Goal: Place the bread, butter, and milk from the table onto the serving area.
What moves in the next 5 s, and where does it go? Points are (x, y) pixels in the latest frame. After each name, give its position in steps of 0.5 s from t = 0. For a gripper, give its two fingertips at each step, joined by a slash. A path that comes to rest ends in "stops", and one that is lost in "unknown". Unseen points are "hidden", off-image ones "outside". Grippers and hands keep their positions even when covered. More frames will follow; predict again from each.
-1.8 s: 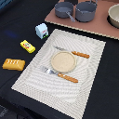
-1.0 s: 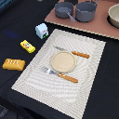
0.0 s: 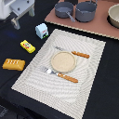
toy bread loaf: (14, 65) (14, 65) (14, 65) (14, 65) (14, 65) (14, 65) (14, 64) (15, 64) (18, 57) (23, 51) (34, 49)
gripper: (17, 24)/(30, 13) (13, 39)/(24, 27) (8, 52)/(17, 38) (7, 60)/(15, 47) (7, 65)/(15, 52) (8, 67)/(16, 55) (9, 69)/(16, 56) (11, 66)/(15, 58) (9, 62)/(14, 54) (19, 53)/(23, 45) (30, 51)/(34, 44)

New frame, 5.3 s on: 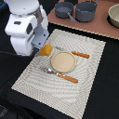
toy bread loaf: (41, 49) (53, 49) (61, 52) (64, 56) (64, 59) (64, 61) stops
gripper: (36, 52)/(40, 44) (48, 52)/(52, 44) (57, 55)/(61, 48) (60, 59)/(65, 52) (59, 61)/(64, 53) (54, 60)/(64, 49) (40, 52)/(51, 42) (28, 46)/(40, 36) (21, 41)/(33, 32) (21, 44)/(33, 36) (22, 48)/(34, 39)

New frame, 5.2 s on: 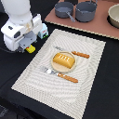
yellow butter pack: (28, 46) (28, 46) (29, 46) (33, 43) (37, 39) (39, 43) (41, 48) (43, 53) (45, 63) (47, 74) (49, 83)
gripper: (23, 49)/(34, 40) (23, 50)/(34, 42) (26, 48)/(31, 44) (30, 46)/(35, 43) (33, 40)/(39, 37) (37, 43)/(43, 40) (38, 48)/(45, 45) (38, 54)/(45, 50) (36, 62)/(44, 59) (40, 76)/(48, 73) (44, 84)/(52, 81)

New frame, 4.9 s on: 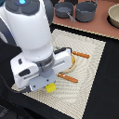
yellow butter pack: (49, 83) (49, 84) stops
gripper: (44, 84)/(51, 80) (43, 87)/(54, 82) (40, 84)/(61, 78) (38, 66)/(59, 60) (40, 56)/(59, 49) (44, 48)/(61, 41) (46, 43)/(61, 37) (46, 42)/(61, 35) (48, 42)/(61, 35) (48, 39)/(61, 33) (47, 35)/(59, 28)

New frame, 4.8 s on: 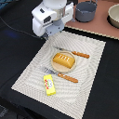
light blue milk carton: (42, 31) (42, 31) (42, 31) (42, 31) (42, 31) (42, 31) (42, 31) (46, 28) (55, 19) (62, 16) (67, 24)
gripper: (47, 37)/(60, 30) (45, 32)/(57, 25) (40, 28)/(51, 22) (38, 28)/(49, 22) (37, 30)/(48, 24) (35, 31)/(47, 25) (38, 31)/(46, 27) (42, 26)/(49, 23) (49, 15)/(58, 11) (58, 13)/(67, 9) (66, 20)/(74, 15)

